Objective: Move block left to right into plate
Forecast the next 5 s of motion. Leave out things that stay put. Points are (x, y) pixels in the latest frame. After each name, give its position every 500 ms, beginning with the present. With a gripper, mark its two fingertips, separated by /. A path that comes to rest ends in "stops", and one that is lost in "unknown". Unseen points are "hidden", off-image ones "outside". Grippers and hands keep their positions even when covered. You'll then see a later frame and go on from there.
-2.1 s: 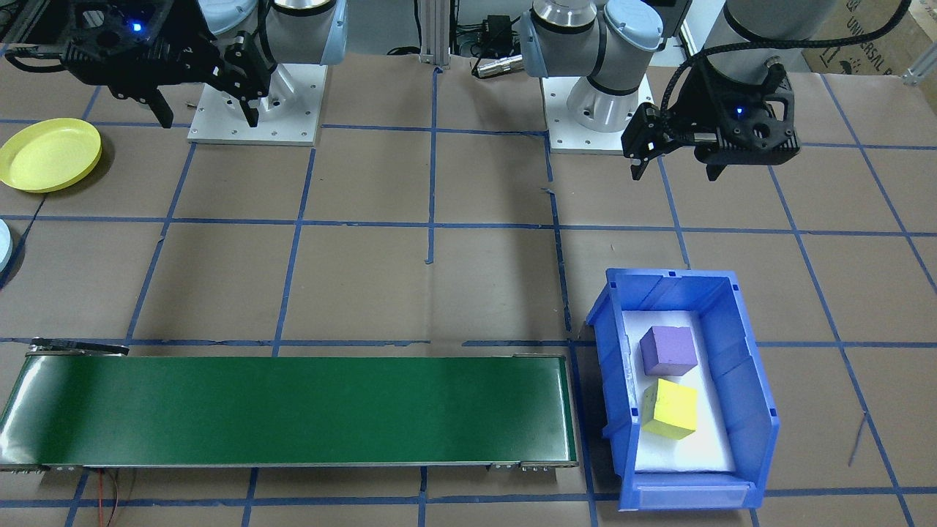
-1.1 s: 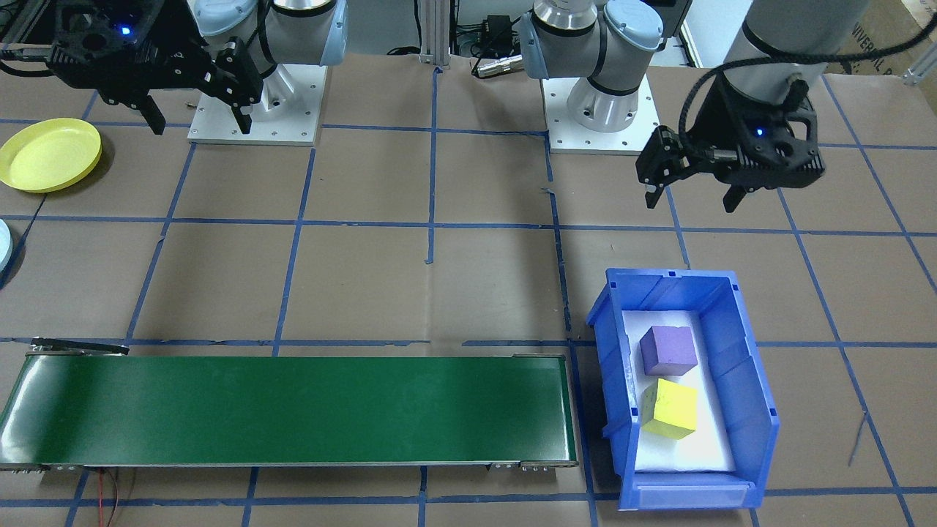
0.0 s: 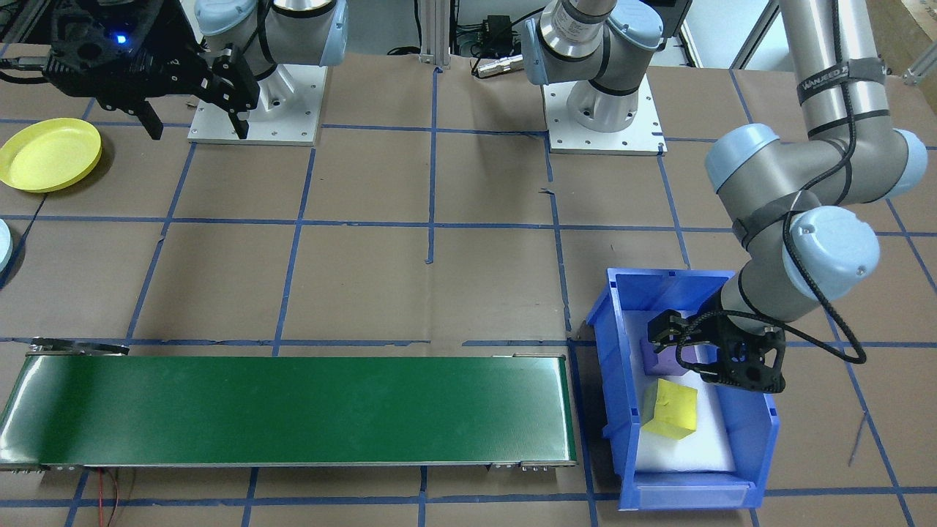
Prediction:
purple block: (668, 350) (668, 350) (668, 342) (669, 321) (605, 346) (550, 376) (536, 384) (524, 382) (489, 383) (456, 384) (433, 384)
right gripper: (654, 351)/(709, 372) (647, 357)/(700, 374) (640, 352)/(696, 361) (638, 322)/(702, 321) (576, 345)/(636, 346) (524, 375)/(579, 380) (527, 382)/(589, 389) (563, 385)/(634, 394) (609, 395)/(674, 403) (650, 404)/(708, 412) (652, 406)/(706, 414)

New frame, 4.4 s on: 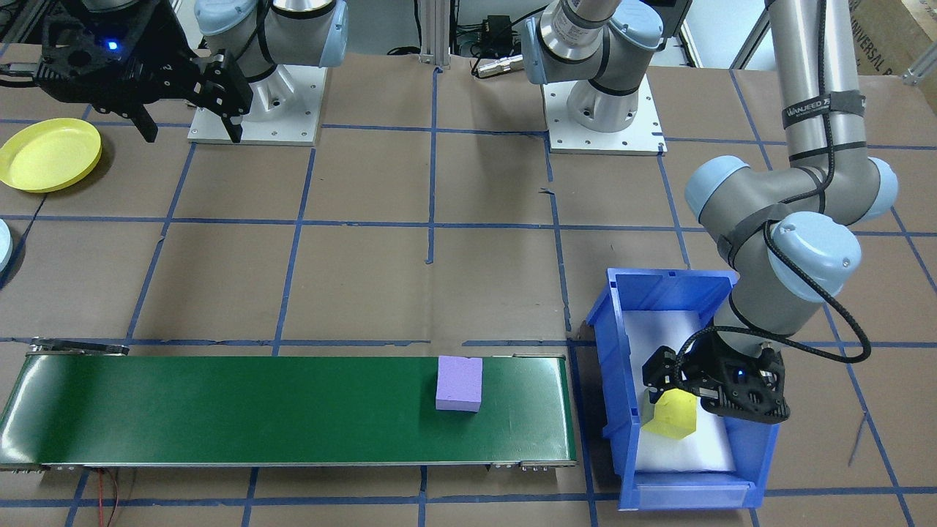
purple block: (458, 384) (436, 384) (413, 384) (391, 384) (371, 384) (345, 384) (318, 384) (294, 385) (270, 385) (245, 385) (221, 385)
yellow block: (669, 408) (670, 410) (671, 412) (666, 409) (642, 393) (580, 389) (524, 397) (511, 405) (486, 405) (462, 405) (438, 405)
left gripper: (151, 141)/(237, 142) (151, 141)/(237, 142) (151, 141)/(237, 142) (150, 141)/(236, 143) (144, 144)/(230, 145) (106, 182)/(182, 186) (72, 263)/(126, 270) (77, 356)/(104, 362) (87, 363)/(121, 365) (98, 371)/(139, 368) (98, 371)/(141, 368)
right gripper: (650, 404)/(709, 411) (652, 406)/(706, 413) (653, 407)/(703, 416) (650, 403)/(697, 412) (631, 376)/(675, 386) (571, 370)/(613, 380) (524, 371)/(574, 382) (531, 354)/(604, 369) (574, 276)/(647, 286) (617, 198)/(690, 203) (620, 183)/(693, 188)

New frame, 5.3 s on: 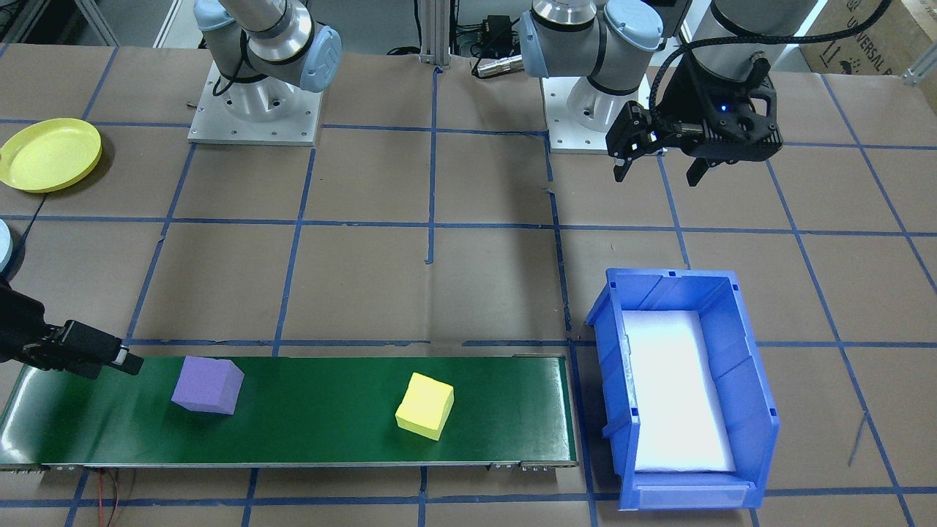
purple block: (208, 385) (190, 385) (171, 385) (147, 386) (123, 386) (72, 376) (16, 363) hidden hidden hidden hidden
yellow block: (425, 405) (407, 405) (389, 405) (362, 405) (335, 405) (309, 406) (282, 407) (261, 406) (241, 406) (219, 406) (188, 406)
left gripper: (97, 370)/(141, 367) (99, 380)/(141, 374) (101, 389)/(142, 381) (107, 381)/(141, 385) (112, 373)/(139, 389) (72, 359)/(94, 377) (23, 344)/(39, 363) outside outside outside outside
right gripper: (618, 181)/(691, 186) (611, 180)/(684, 185) (604, 179)/(677, 184) (596, 178)/(669, 185) (588, 177)/(662, 186) stops

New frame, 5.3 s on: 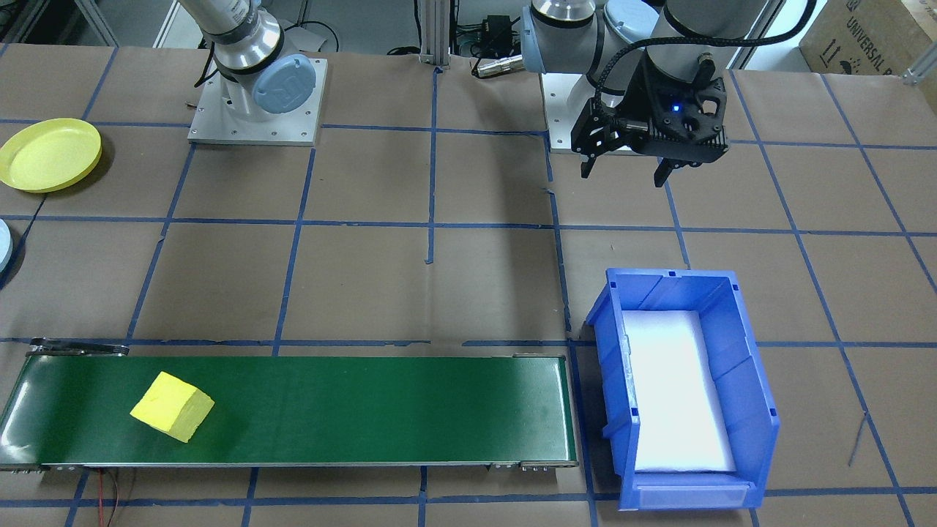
yellow block: (171, 407) (147, 407) (123, 407) (101, 407) (83, 403) (70, 393) (57, 383) hidden hidden hidden (35, 164)
left gripper: outside outside (25, 391)/(42, 417) (39, 396)/(57, 421) (56, 396)/(74, 420) (56, 383)/(73, 407) (56, 370)/(72, 395) outside outside outside (17, 141)/(31, 155)

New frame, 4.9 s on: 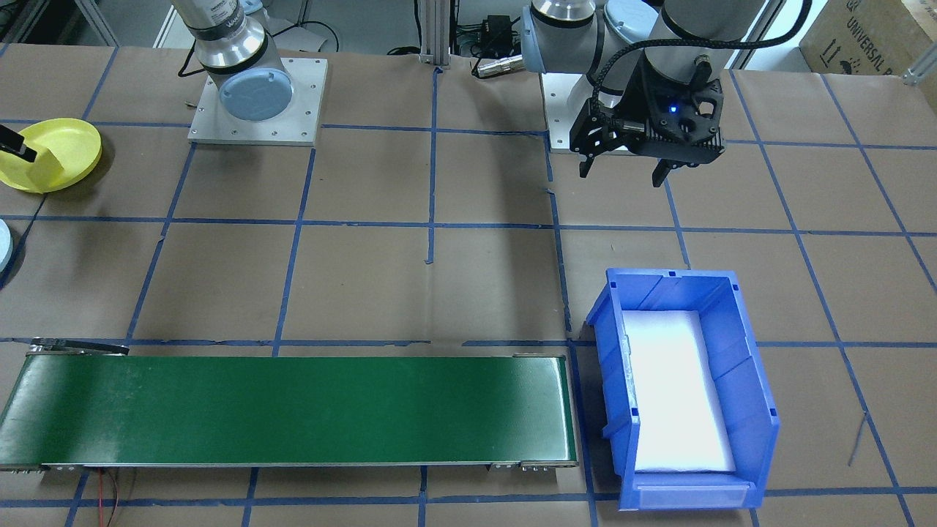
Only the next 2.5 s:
left gripper: (21, 142)/(35, 157) (7, 138)/(21, 153) outside outside (35, 152)/(120, 173) (149, 164)/(237, 177)

